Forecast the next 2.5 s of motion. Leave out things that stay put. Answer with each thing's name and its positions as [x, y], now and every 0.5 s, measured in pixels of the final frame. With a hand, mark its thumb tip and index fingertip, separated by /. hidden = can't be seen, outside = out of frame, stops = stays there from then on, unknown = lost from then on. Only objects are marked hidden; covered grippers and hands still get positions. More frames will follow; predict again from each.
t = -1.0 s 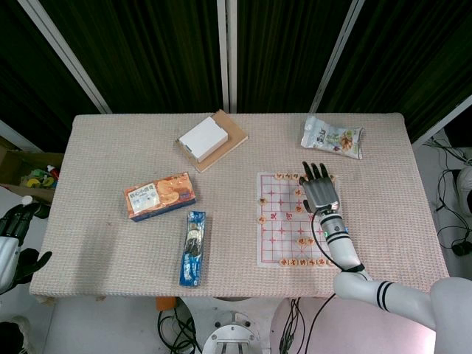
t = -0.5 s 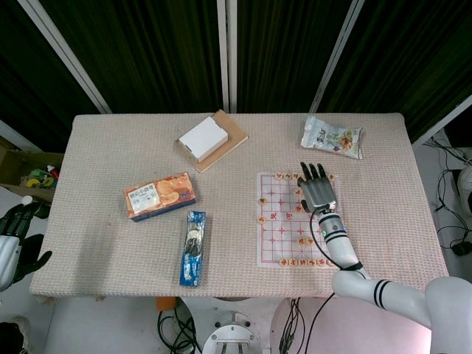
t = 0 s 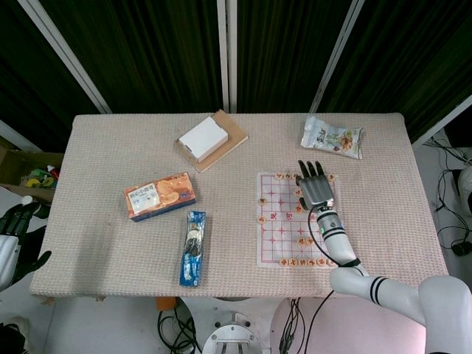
right robot hand: [302, 198]/[298, 182] [297, 198]/[296, 185] [299, 193]/[297, 180] [299, 190]/[297, 177] [298, 190]/[295, 173] [316, 199]/[311, 170]

